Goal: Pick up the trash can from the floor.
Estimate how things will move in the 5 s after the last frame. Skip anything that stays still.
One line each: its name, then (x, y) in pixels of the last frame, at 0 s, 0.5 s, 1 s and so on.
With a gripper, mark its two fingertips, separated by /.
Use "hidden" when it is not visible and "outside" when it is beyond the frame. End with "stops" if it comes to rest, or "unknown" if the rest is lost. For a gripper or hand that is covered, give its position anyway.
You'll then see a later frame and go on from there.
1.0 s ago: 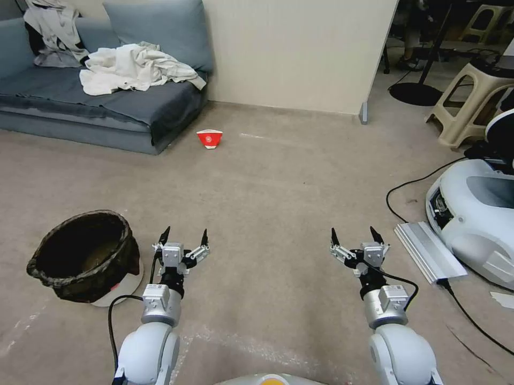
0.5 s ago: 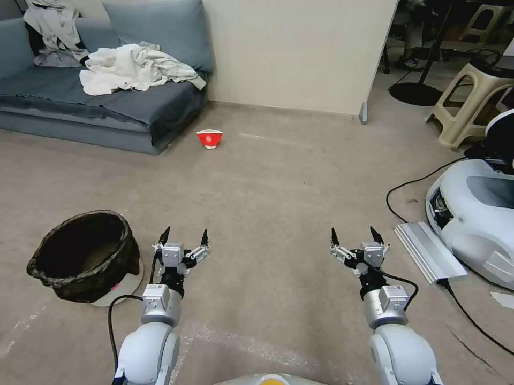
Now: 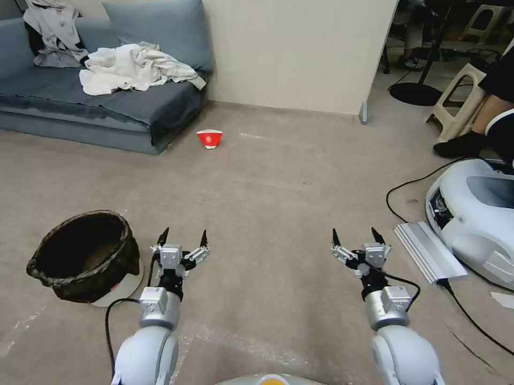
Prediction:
trash can with black liner: (88, 259) (88, 259) (88, 259) (112, 245) (151, 228) (194, 215) (222, 209) (230, 208) (228, 220) (222, 251) (221, 258)
robot's left gripper: (168, 229)/(206, 230) (138, 239)/(183, 235) (138, 241)/(183, 238) (136, 243)/(181, 238) (135, 244)/(180, 239) (134, 244)/(180, 238) (133, 243)/(178, 238) (130, 244)/(176, 238) (128, 243)/(175, 237) (126, 243)/(172, 236) (130, 245)/(173, 235)
robot's right gripper: (374, 225)/(335, 226) (415, 223)/(369, 219) (415, 220)/(369, 216) (414, 220)/(369, 216) (413, 220)/(368, 217) (413, 220)/(368, 217) (413, 219)/(368, 216) (408, 219)/(364, 218) stops

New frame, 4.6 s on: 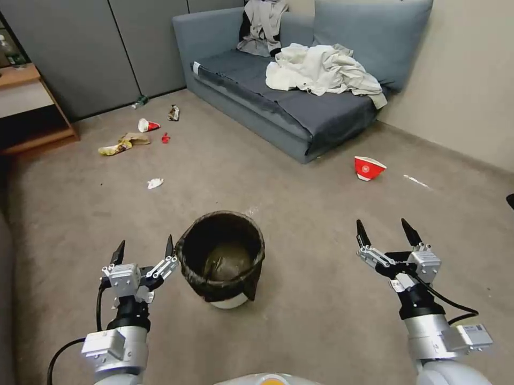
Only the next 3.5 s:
trash can with black liner: (221, 258) (221, 258) (221, 259) (220, 260) (219, 262) (217, 258) (214, 251) (211, 250)
robot's left gripper: (125, 242)/(172, 235) (134, 248)/(176, 237) (154, 268)/(188, 255) (170, 263)/(193, 253) (184, 258)/(190, 255) (183, 250)/(185, 250) (176, 242)/(178, 241) (169, 241)/(171, 240)

